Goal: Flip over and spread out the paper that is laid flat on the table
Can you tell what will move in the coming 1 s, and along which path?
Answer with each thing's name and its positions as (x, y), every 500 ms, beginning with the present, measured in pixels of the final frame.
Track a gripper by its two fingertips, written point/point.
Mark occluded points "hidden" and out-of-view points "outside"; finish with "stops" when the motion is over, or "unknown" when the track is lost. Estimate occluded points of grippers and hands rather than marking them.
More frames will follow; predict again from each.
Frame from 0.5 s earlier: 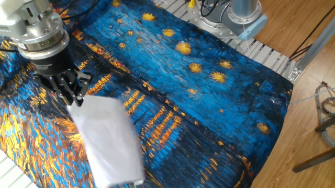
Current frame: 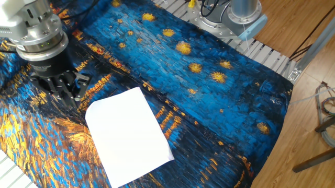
gripper: (79, 103)/(69, 103) (64, 99)/(64, 99) (51, 89)/(51, 88)

